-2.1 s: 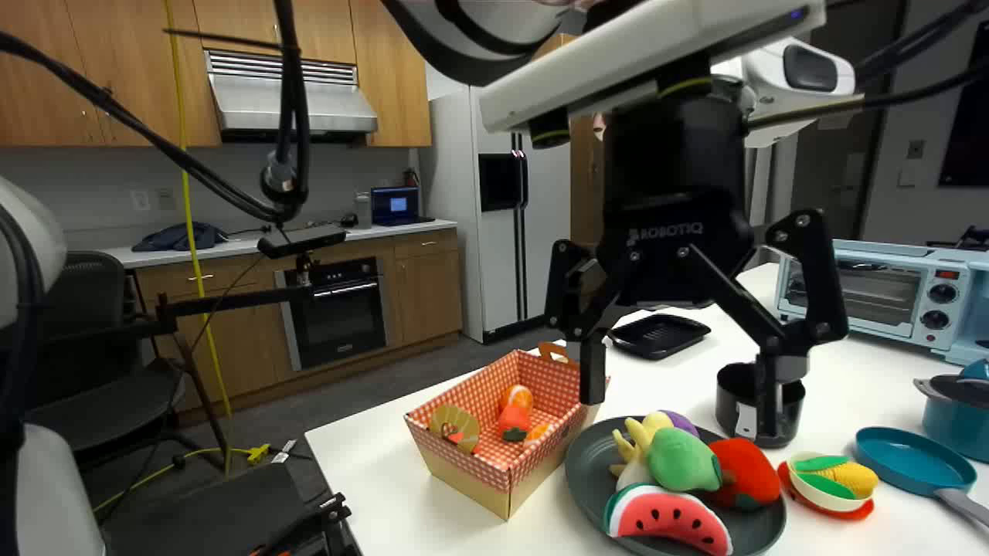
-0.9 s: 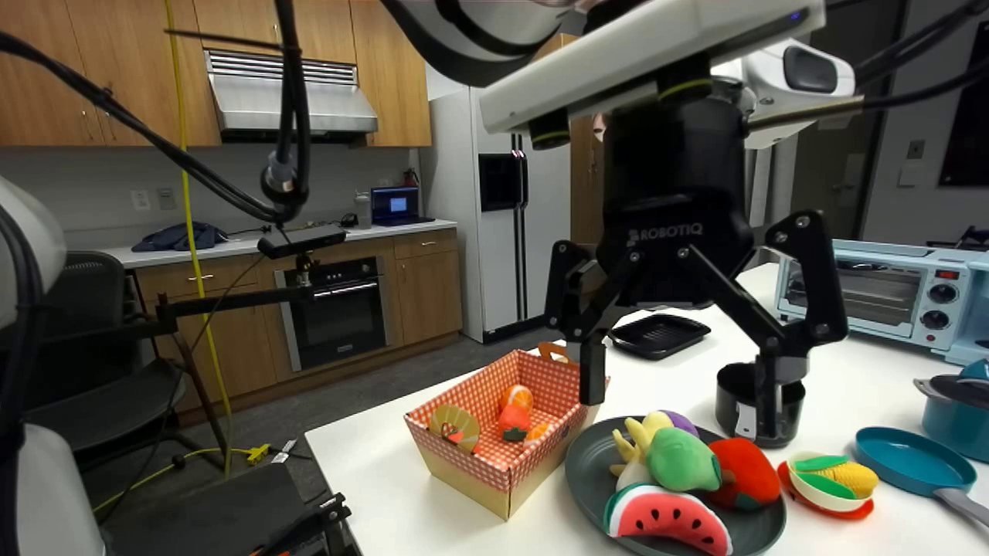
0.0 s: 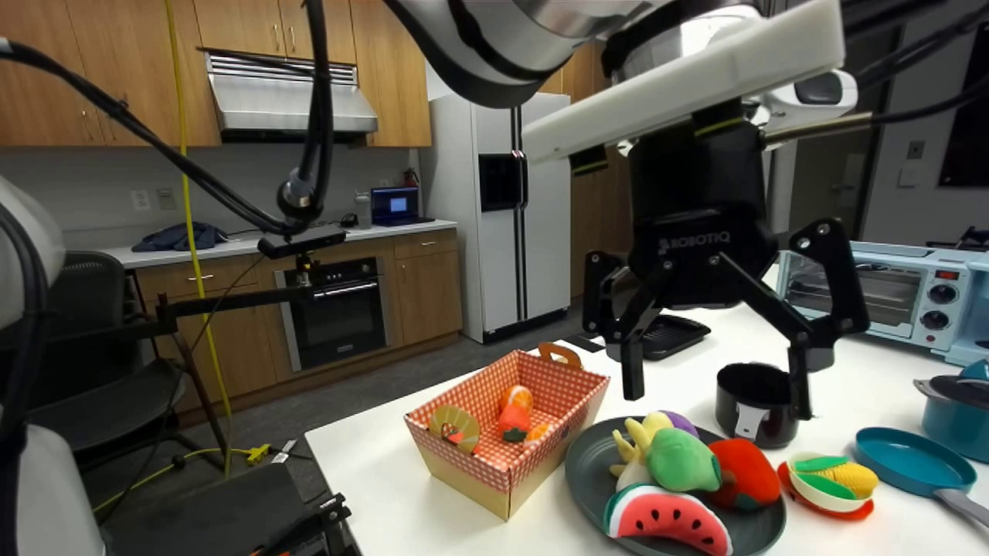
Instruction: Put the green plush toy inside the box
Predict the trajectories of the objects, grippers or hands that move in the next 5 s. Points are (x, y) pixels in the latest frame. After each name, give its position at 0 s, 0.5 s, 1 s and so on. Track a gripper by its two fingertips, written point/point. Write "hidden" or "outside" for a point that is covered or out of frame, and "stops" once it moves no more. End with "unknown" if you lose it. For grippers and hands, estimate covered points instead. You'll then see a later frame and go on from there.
gripper: (798, 415)/(642, 400) (802, 344)/(674, 343) (757, 310)/(658, 309) (752, 316)/(662, 315) (752, 329)/(666, 326) (726, 354)/(648, 346) (734, 380)/(653, 367) (729, 411)/(648, 394) (725, 434)/(644, 413) (723, 455)/(643, 431) (715, 474)/(654, 453)

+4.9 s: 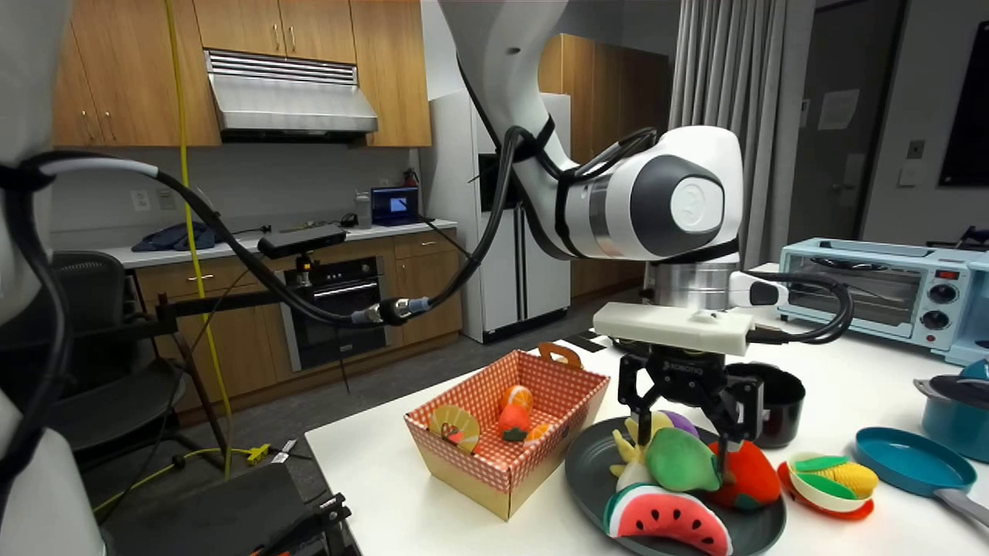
green plush pear: (683, 460) (687, 466) (682, 432) (653, 382) (612, 356) (582, 358) (565, 370) (549, 381) (544, 380) (550, 403) (555, 405)
gripper: (721, 469)/(647, 445) (700, 470)/(671, 460) (686, 432)/(672, 428) (656, 376)/(644, 374) (611, 348)/(600, 349) (580, 357)/(569, 358) (565, 377)/(554, 377) (551, 379)/(540, 379) (557, 375)/(527, 376) (568, 366)/(511, 368) (583, 366)/(524, 367)

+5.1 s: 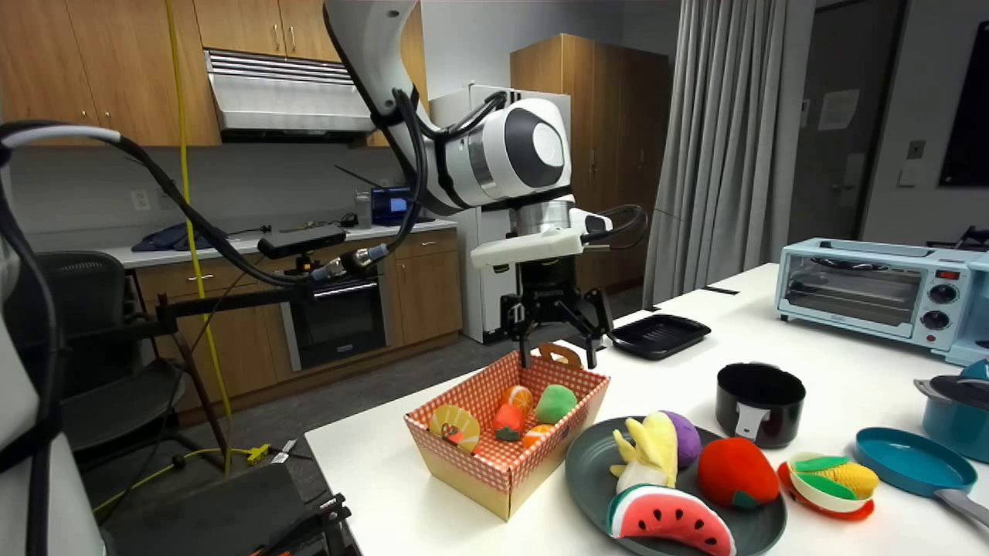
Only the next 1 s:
gripper: (591, 366)/(531, 366) (627, 365)/(565, 355) (655, 352)/(596, 330)

